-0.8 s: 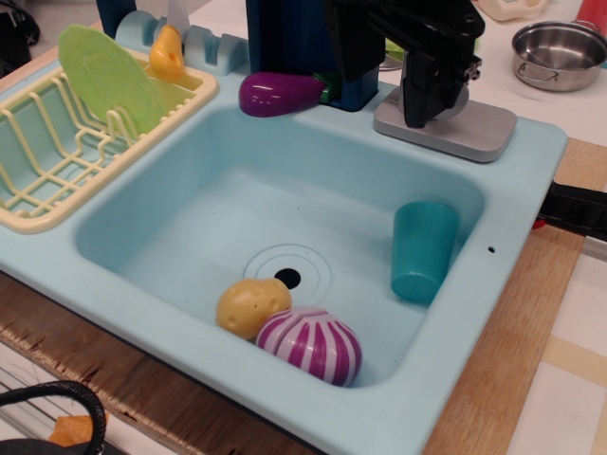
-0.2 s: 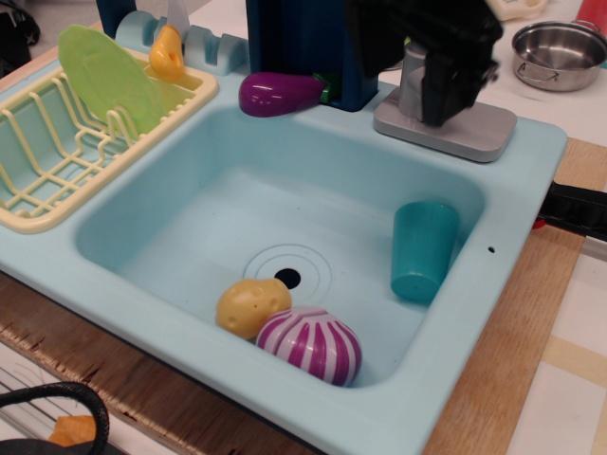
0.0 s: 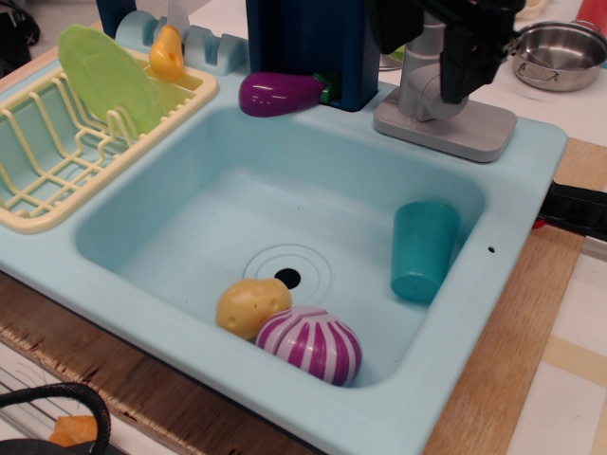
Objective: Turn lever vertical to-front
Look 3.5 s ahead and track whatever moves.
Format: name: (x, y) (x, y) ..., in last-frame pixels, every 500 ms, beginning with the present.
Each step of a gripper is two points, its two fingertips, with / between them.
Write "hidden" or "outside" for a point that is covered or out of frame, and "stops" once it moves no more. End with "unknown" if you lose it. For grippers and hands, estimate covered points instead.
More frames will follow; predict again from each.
gray faucet lever: (449, 83) (449, 83) (448, 84) (447, 86) (446, 87) (442, 90) (438, 94) (434, 97)
black robot gripper: (387, 52)/(452, 102) (423, 44)/(476, 87) (442, 43)/(483, 76) (438, 51)/(466, 73) (434, 60)/(449, 69) (395, 117)/(409, 126) (356, 175)/(370, 182) (317, 232)/(330, 239)

